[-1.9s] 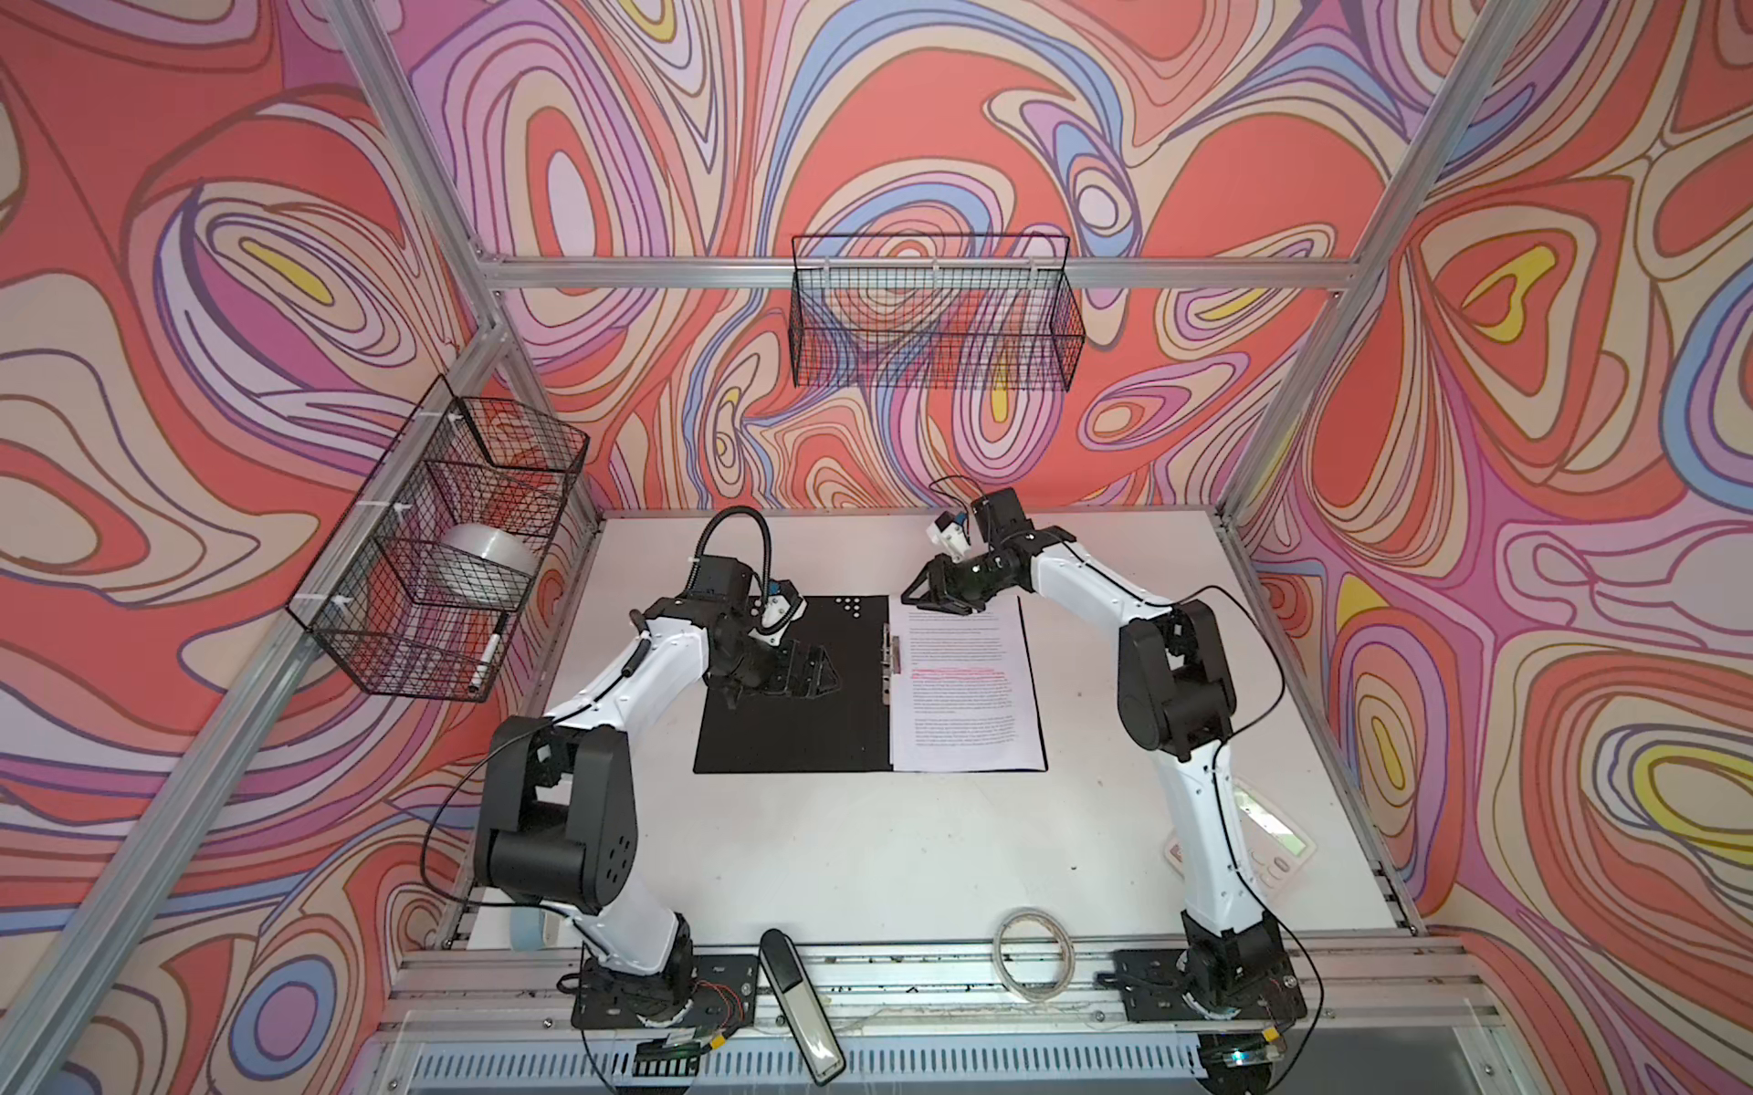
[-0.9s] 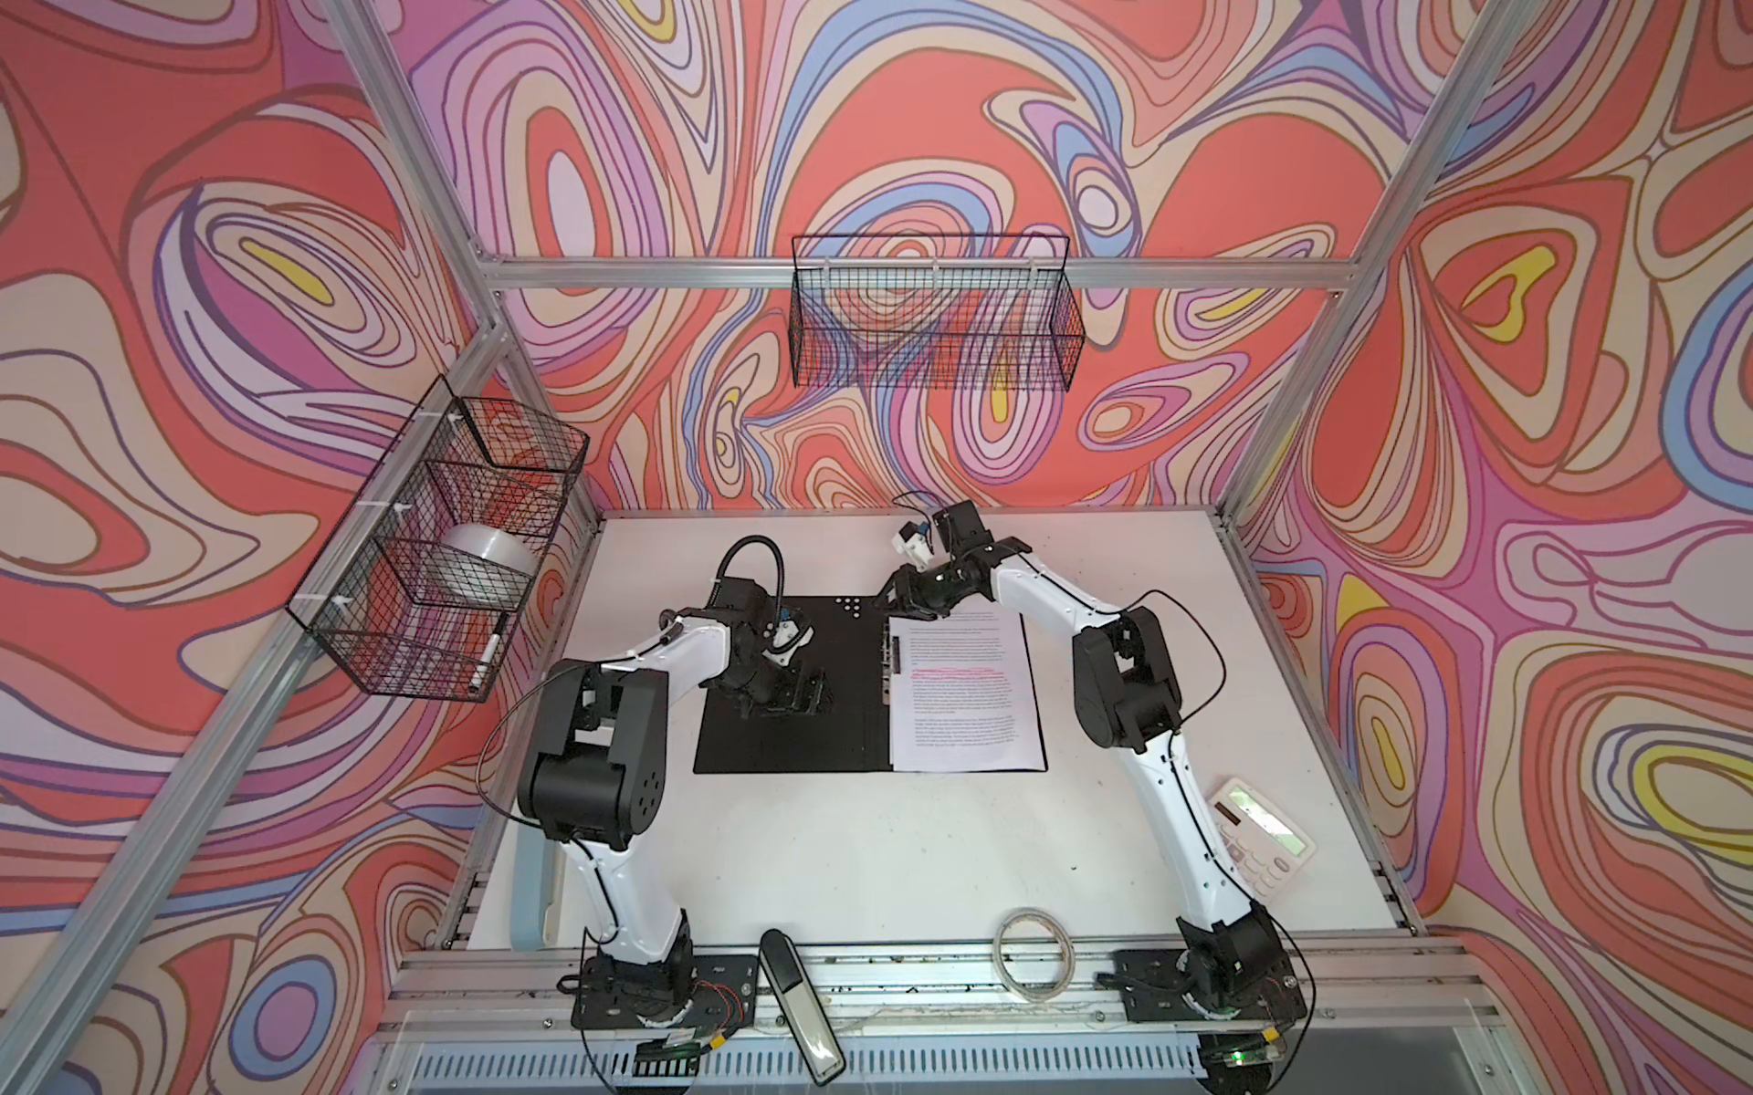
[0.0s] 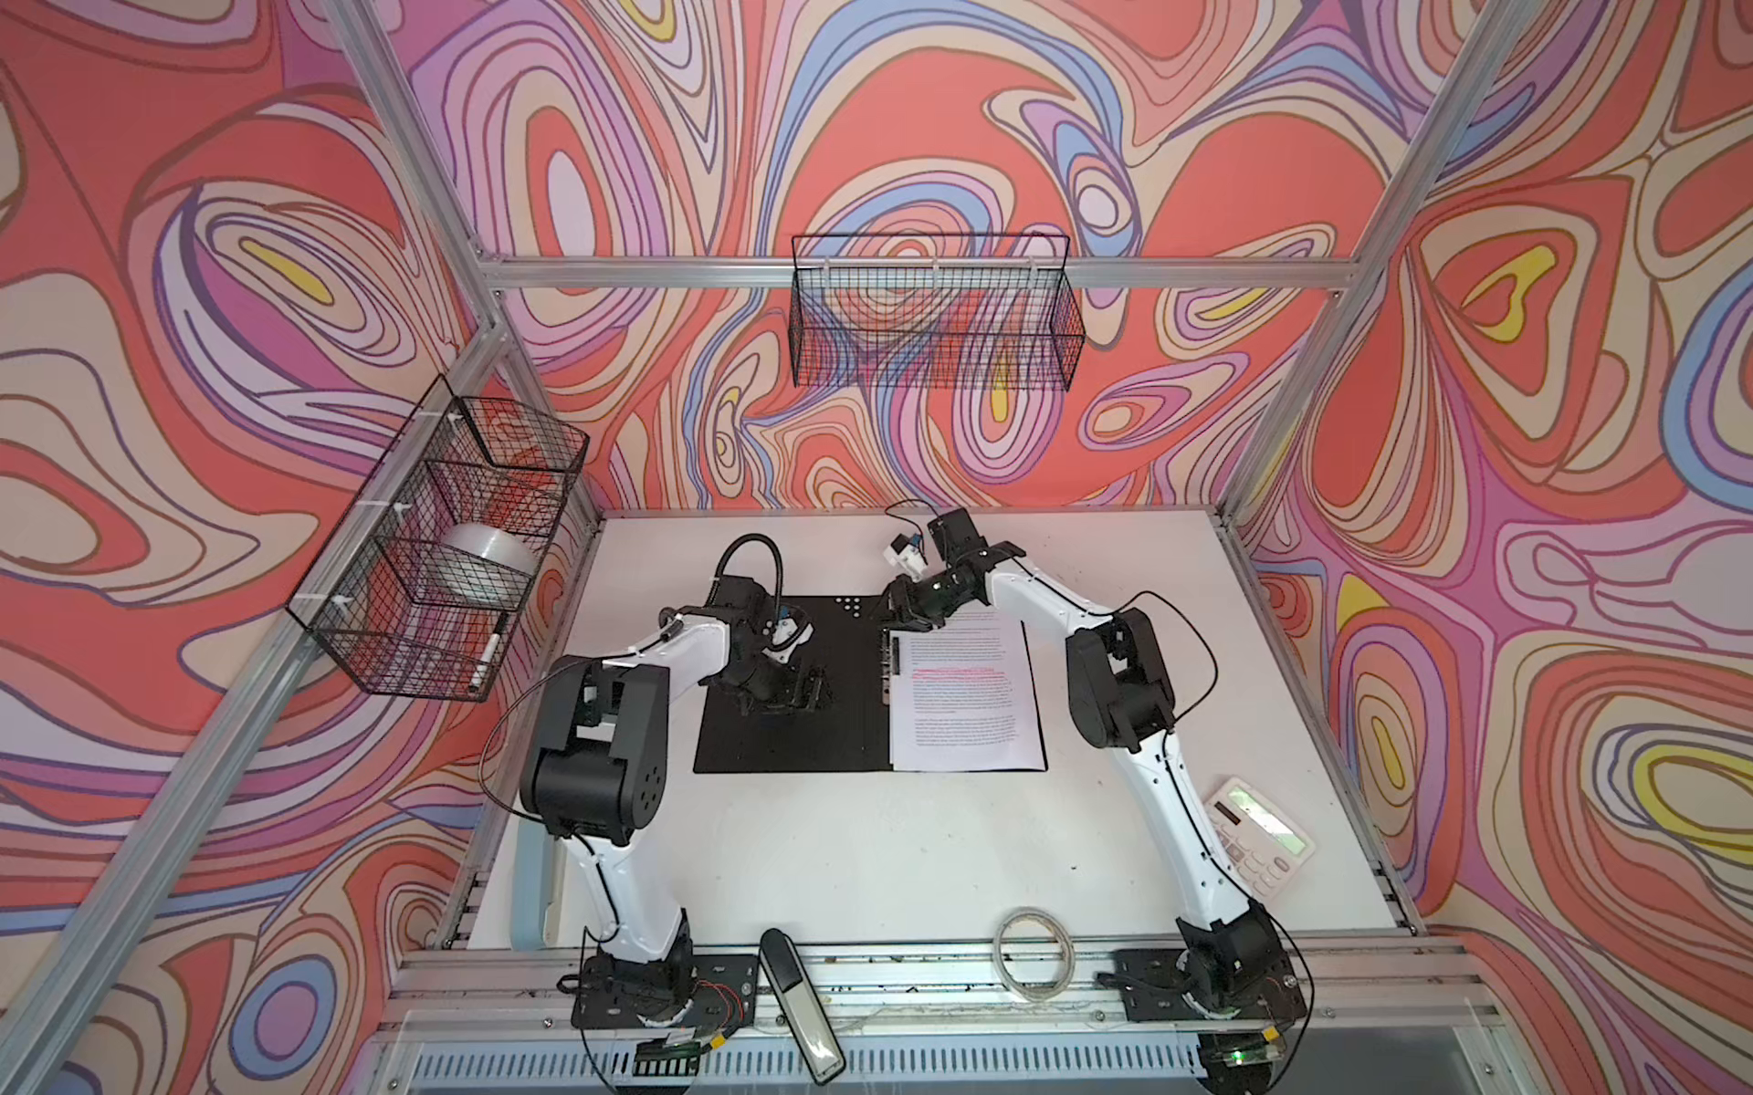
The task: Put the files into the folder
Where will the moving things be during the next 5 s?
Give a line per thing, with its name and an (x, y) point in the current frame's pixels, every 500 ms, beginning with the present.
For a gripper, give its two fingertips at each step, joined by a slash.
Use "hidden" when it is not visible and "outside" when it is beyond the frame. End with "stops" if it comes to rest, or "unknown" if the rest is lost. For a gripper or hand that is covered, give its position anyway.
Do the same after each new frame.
robot's right gripper: (866, 621)/(878, 625) (869, 630)/(881, 635) (862, 637)/(873, 639) (865, 645)/(872, 643) (880, 655)/(882, 655) (876, 649)/(880, 648) (878, 660)/(883, 659) (883, 665)/(887, 663) (884, 673)/(888, 671) (888, 684)/(892, 682) (891, 693)/(894, 691)

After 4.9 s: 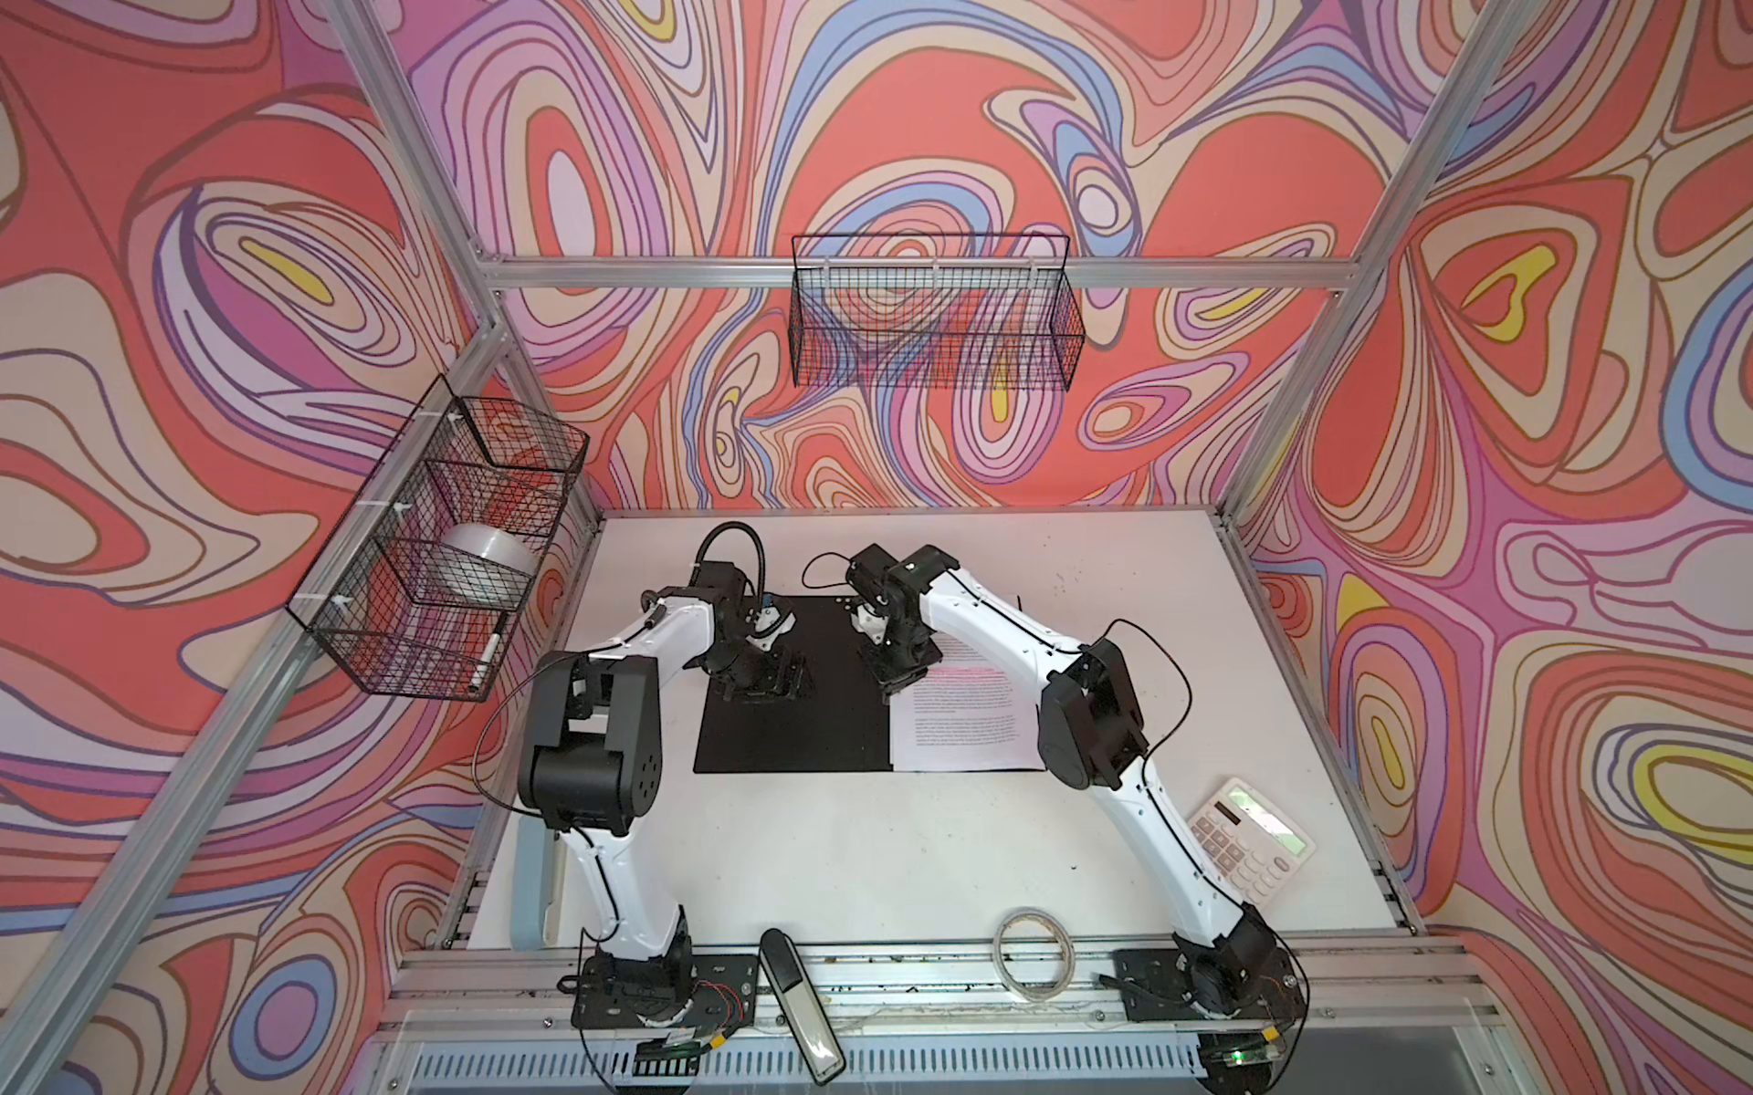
robot's left gripper: (774, 698)/(813, 696) (772, 698)/(812, 695) (771, 698)/(811, 695) (772, 698)/(811, 695) (752, 657)/(807, 657) (699, 662)/(761, 656) (699, 690)/(758, 678) (707, 696)/(763, 685) (710, 699)/(764, 690) (710, 695)/(763, 686) (694, 673)/(751, 669)
robot's right gripper: (891, 692)/(894, 690) (892, 696)/(896, 695) (894, 699)/(898, 697) (893, 697)/(897, 695) (884, 670)/(901, 663) (975, 620)/(1007, 621) (1038, 654)/(1071, 666) (1021, 666)/(1051, 679) (1017, 665)/(1046, 677) (1018, 665)/(1047, 678) (1026, 637)/(1057, 648)

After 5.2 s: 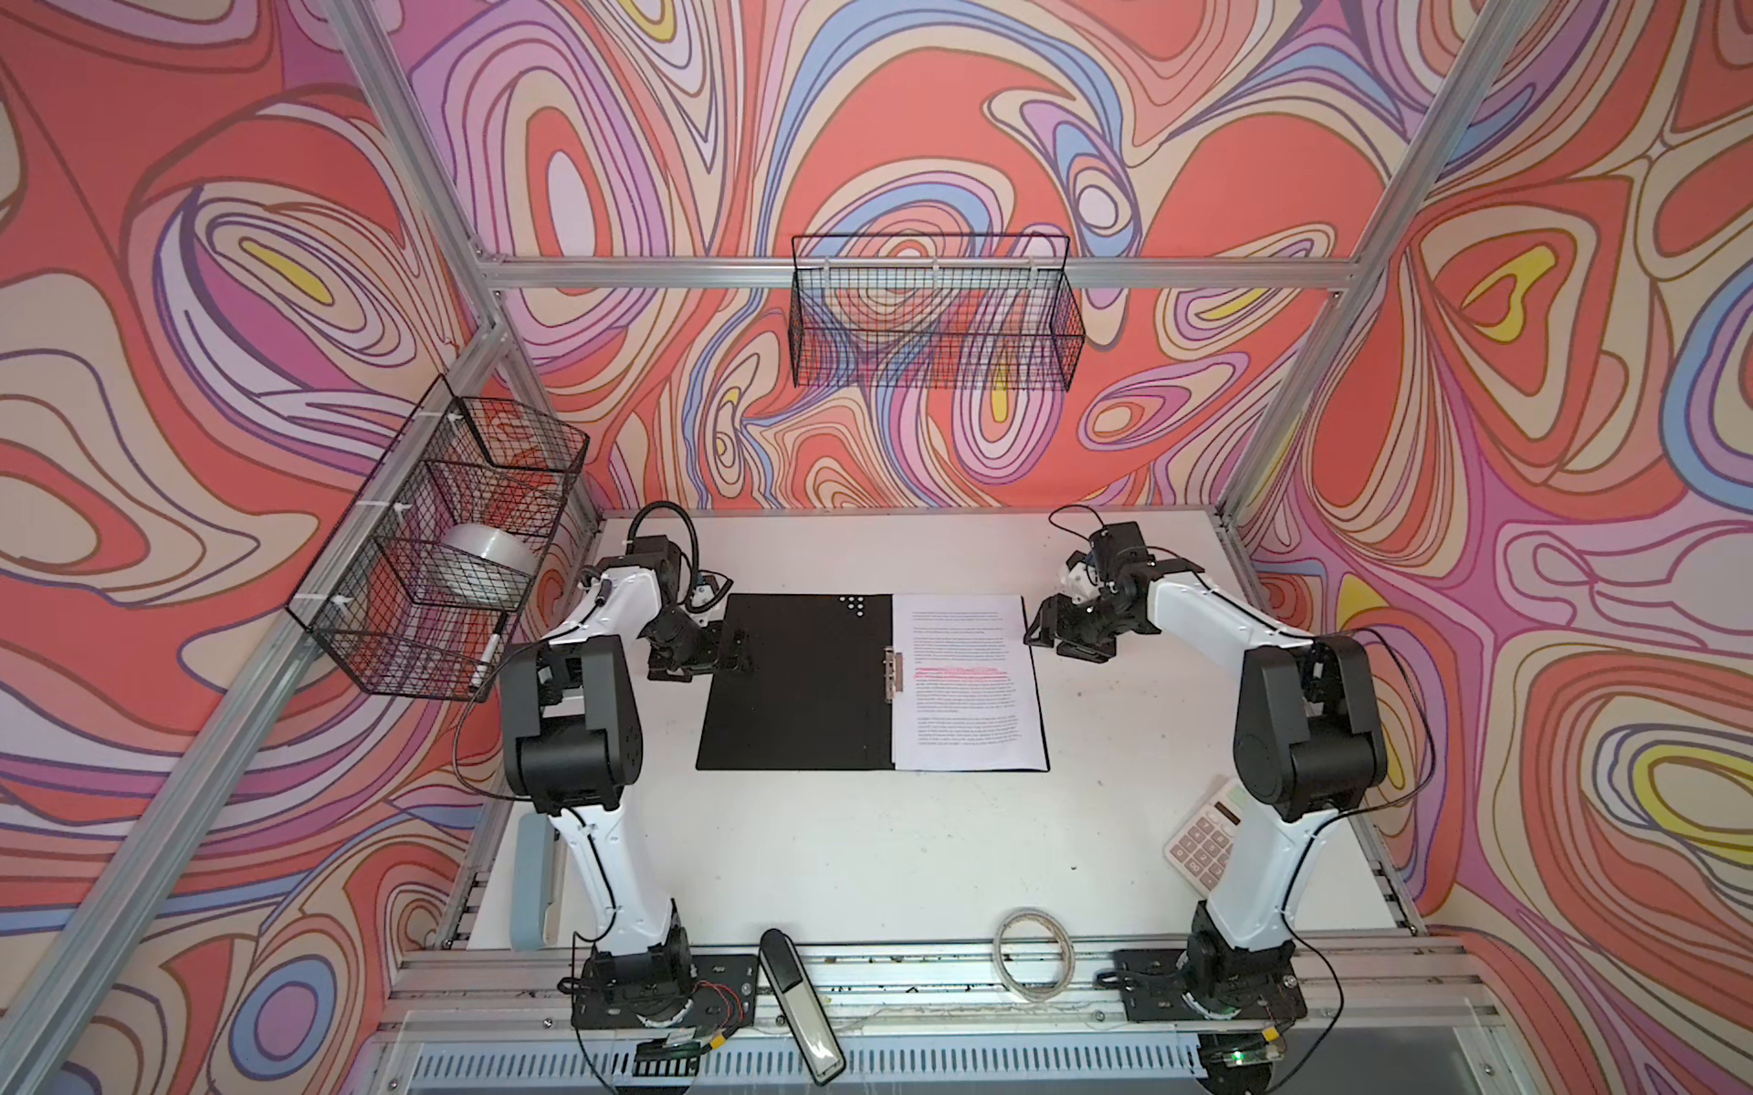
robot's left gripper: (693, 678)/(751, 672) (696, 683)/(752, 677) (700, 682)/(755, 673) (712, 678)/(764, 666) (716, 678)/(766, 665) (718, 678)/(766, 664) (723, 680)/(768, 667) (725, 675)/(769, 663) (727, 672)/(769, 659) (729, 661)/(770, 648) (732, 656)/(771, 646)

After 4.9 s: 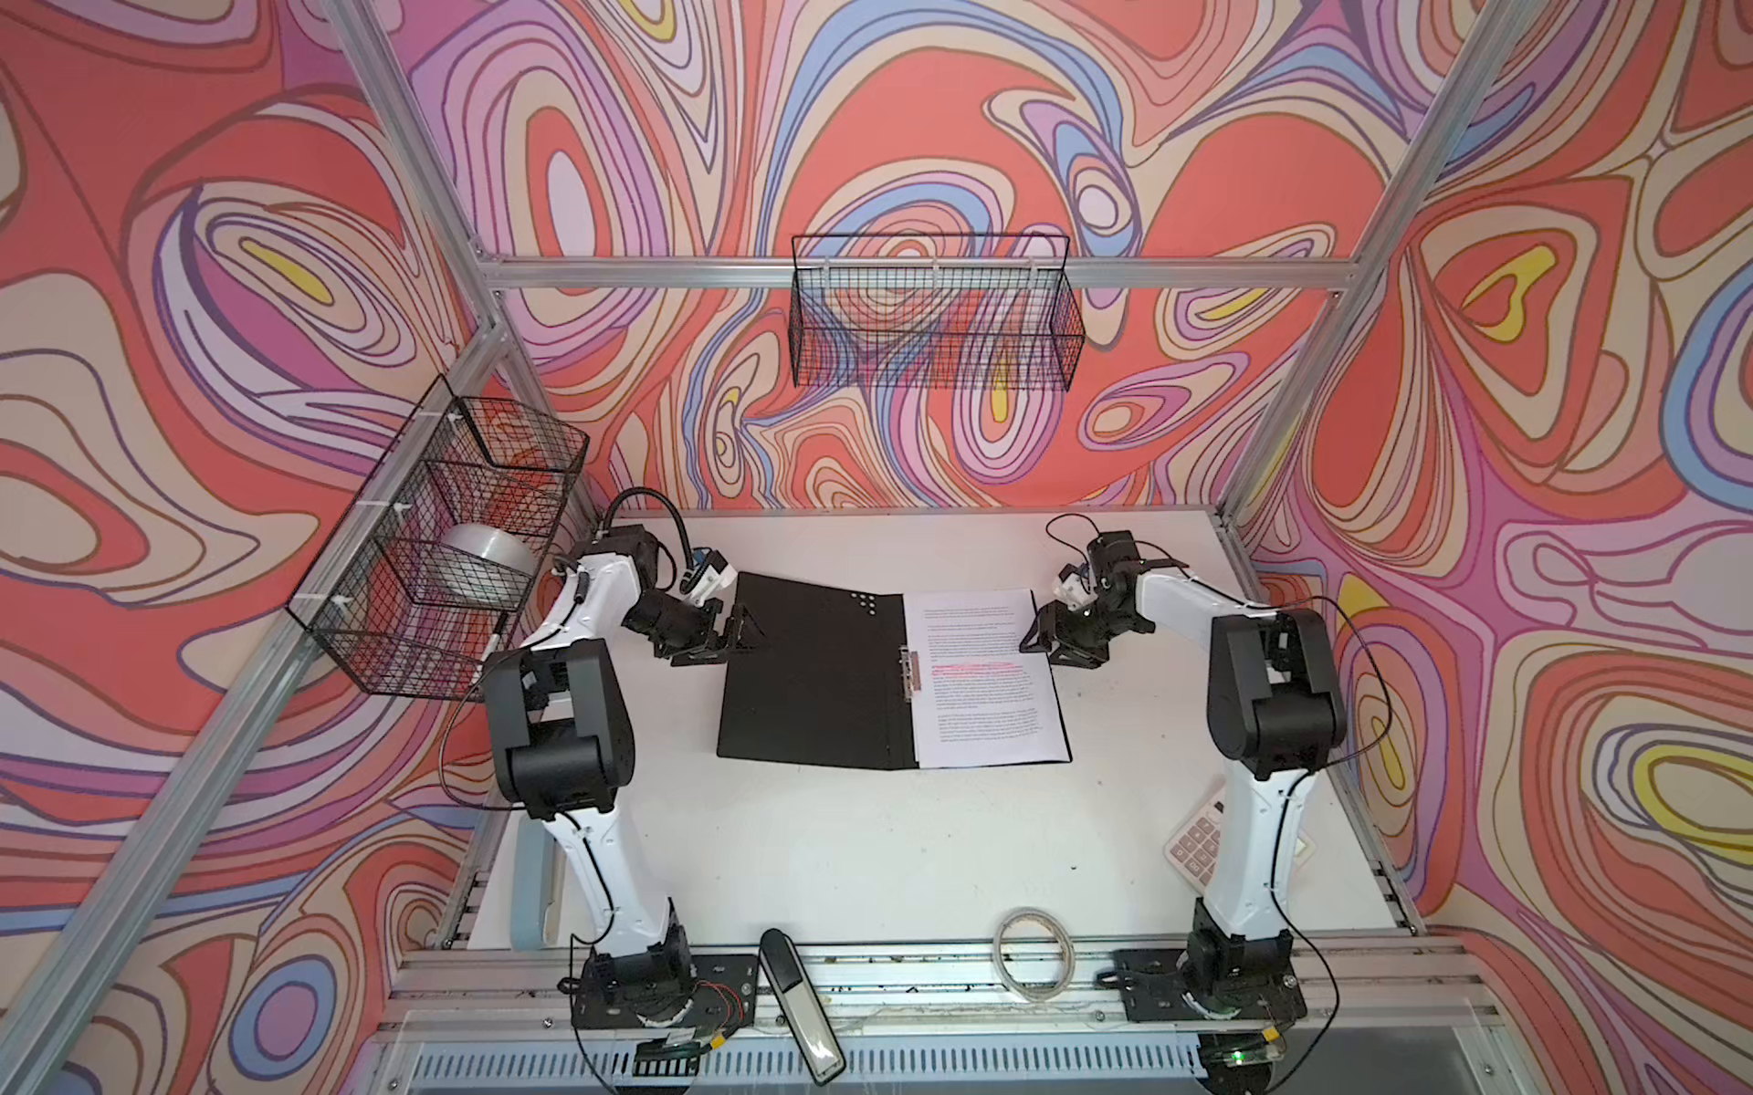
printed paper sheets: (986, 679) (985, 679) (969, 682) (965, 682) (952, 686) (922, 693) stops
robot's left gripper: (731, 658)/(771, 648) (736, 650)/(773, 639) (763, 646)/(793, 631) (764, 643)/(793, 625) (770, 630)/(800, 612) (802, 632)/(832, 616) (808, 621)/(841, 605) (825, 618)/(859, 605) (839, 614)/(872, 603) (863, 629)/(896, 622) (860, 618)/(895, 614)
robot's right gripper: (1019, 650)/(1047, 662) (1020, 649)/(1048, 661) (1009, 652)/(1036, 664) (1008, 652)/(1034, 665) (998, 655)/(1023, 667) (962, 664)/(987, 676) (968, 661)/(996, 671) (938, 599)/(954, 617) (905, 571)/(909, 592) stops

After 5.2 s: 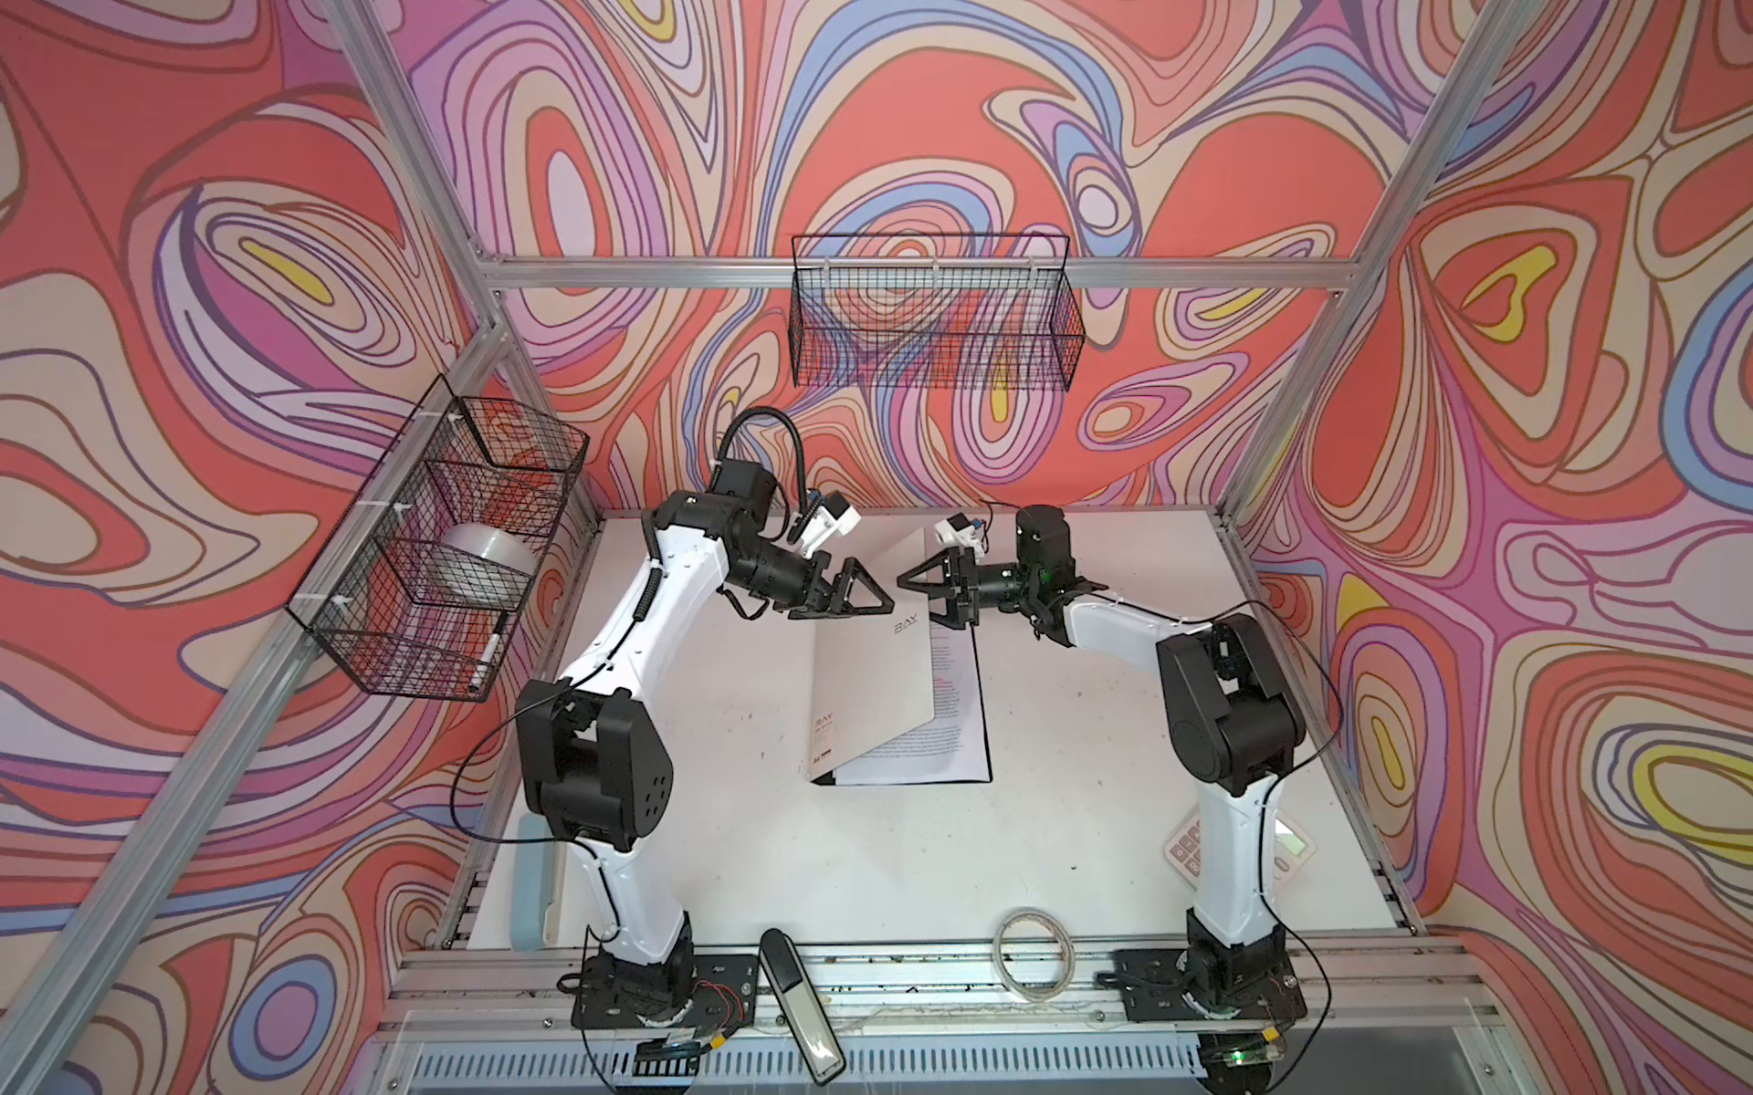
robot's left gripper: (852, 611)/(888, 606) (817, 620)/(854, 609) (816, 629)/(852, 618) (816, 629)/(852, 618) (811, 628)/(850, 620) (748, 631)/(804, 632) (680, 657)/(744, 658) (678, 663)/(739, 660) (684, 673)/(746, 675) (683, 668)/(746, 672) (692, 658)/(753, 663)
robot's right gripper: (898, 582)/(902, 605) (910, 608)/(931, 624) (927, 634)/(955, 646) (944, 649)/(975, 656) (964, 653)/(999, 657) (979, 626)/(1033, 631) (1018, 622)/(1072, 623) (1097, 642)/(1159, 644) (1114, 650)/(1178, 655) (1114, 640)/(1175, 646) (1108, 629)/(1169, 634)

